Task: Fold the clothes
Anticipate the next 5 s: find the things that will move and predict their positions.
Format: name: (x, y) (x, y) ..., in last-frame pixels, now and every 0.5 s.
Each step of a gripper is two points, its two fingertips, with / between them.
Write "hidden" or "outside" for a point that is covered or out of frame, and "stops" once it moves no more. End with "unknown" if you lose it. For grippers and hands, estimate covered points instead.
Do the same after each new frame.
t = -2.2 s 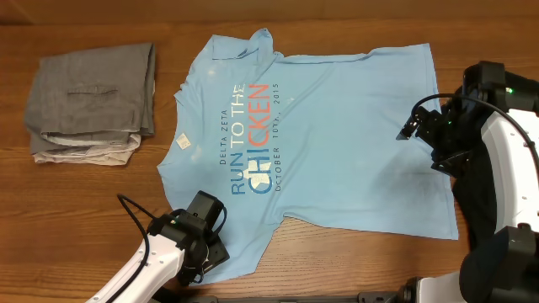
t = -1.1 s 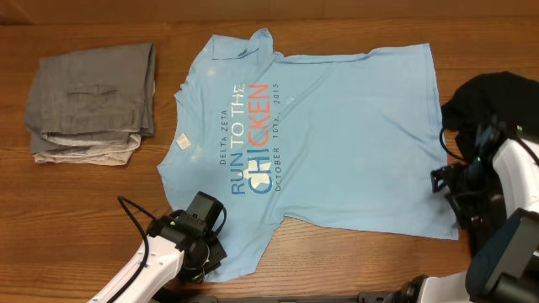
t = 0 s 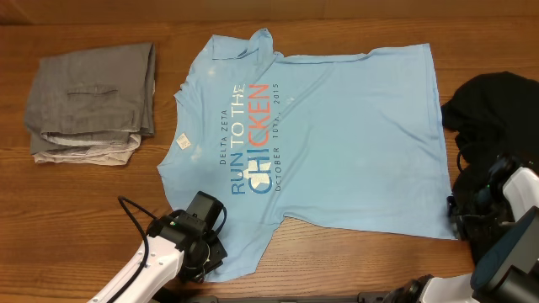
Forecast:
light blue printed T-shirt: (305, 145) (305, 145) (305, 145) (306, 146) (307, 148) (307, 152) (309, 159) (308, 153) (306, 144) (305, 136) (303, 132)
robot's left gripper: (208, 268)/(214, 264) (208, 268)/(215, 263) (208, 268)/(214, 264) (211, 266)/(211, 266) (218, 271)/(219, 271) (206, 273)/(206, 272) (195, 275)/(195, 275) (200, 262)/(200, 262) (201, 206)/(201, 206) (201, 170)/(201, 170) (191, 154)/(191, 154)
robot's right gripper: (450, 218)/(459, 238) (448, 220)/(455, 237) (446, 219)/(457, 244) (451, 231)/(452, 232) (449, 237)/(449, 237) (465, 222)/(465, 222) (477, 215)/(477, 215) (472, 205)/(472, 205) (463, 168)/(463, 168) (450, 148)/(450, 148) (443, 146)/(443, 146)

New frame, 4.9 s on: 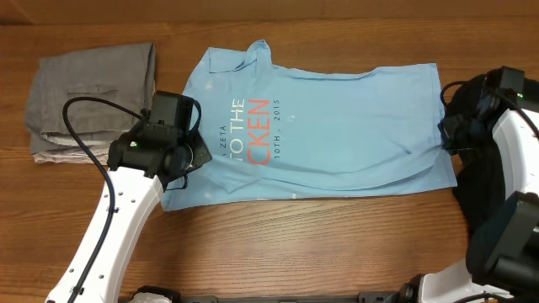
robot's left gripper: (192, 156)/(192, 156) (193, 155)/(193, 155) (189, 147)/(189, 147) (189, 142)/(189, 142) (186, 145)/(190, 142) (167, 147)/(189, 136) (129, 152)/(167, 126) (112, 160)/(153, 128) (118, 158)/(159, 128) (125, 158)/(165, 130) (130, 159)/(170, 133)
robot's right gripper: (444, 146)/(444, 146) (446, 143)/(446, 143) (452, 135)/(452, 135) (449, 136)/(449, 137) (444, 123)/(447, 129) (429, 97)/(444, 118) (343, 111)/(367, 112) (291, 160)/(291, 160) (281, 169)/(281, 169) (274, 171)/(274, 171) (281, 165)/(281, 165)

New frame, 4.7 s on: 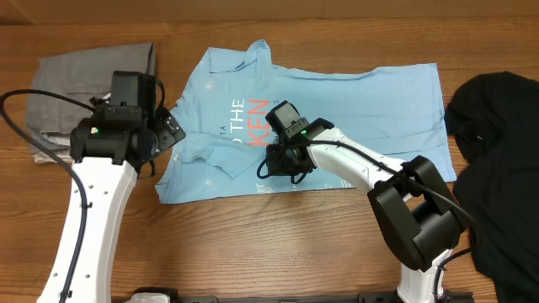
robot's right gripper: (278, 168)/(278, 168) (280, 163)/(280, 163) (282, 155)/(282, 155) (280, 147)/(282, 147) (269, 148)/(278, 143) (261, 161)/(270, 147) (266, 158)/(275, 144) (266, 159)/(274, 147) (268, 158)/(272, 150) (268, 156)/(271, 150) (269, 146)/(269, 146)

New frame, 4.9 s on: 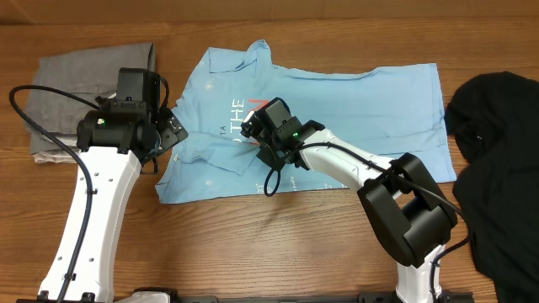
robot's right gripper: (269, 148)/(270, 146) (266, 142)/(267, 142) (262, 136)/(272, 124) (288, 119)/(304, 114) (304, 158)/(304, 158) (302, 159)/(302, 159) (308, 156)/(308, 156) (312, 145)/(312, 145) (315, 136)/(316, 136) (325, 121)/(336, 122) (366, 109)/(380, 112)

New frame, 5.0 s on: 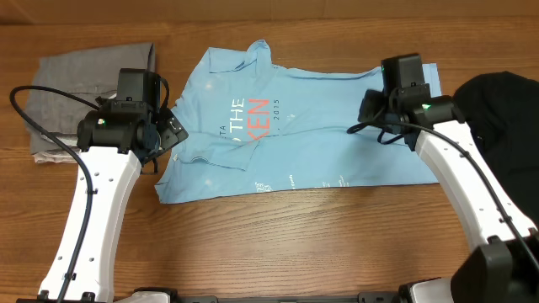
robot's right gripper: (366, 109)/(380, 112) (379, 148)/(379, 148) (378, 146)/(378, 146) (384, 147)/(384, 147) (382, 148)/(382, 148) (383, 146)/(383, 146) (383, 133)/(383, 133) (383, 115)/(391, 118) (412, 98)/(420, 100) (421, 145)/(421, 145) (421, 139)/(421, 139)

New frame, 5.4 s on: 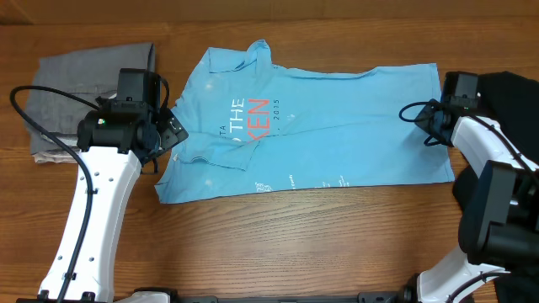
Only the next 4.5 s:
robot's right gripper: (434, 123)/(434, 123) (451, 106)/(456, 110) (437, 159)/(437, 159) (434, 176)/(434, 176) (437, 165)/(437, 165) (432, 169)/(432, 169) (436, 177)/(436, 177) (474, 105)/(474, 105) (461, 111)/(461, 111) (456, 118)/(456, 118)

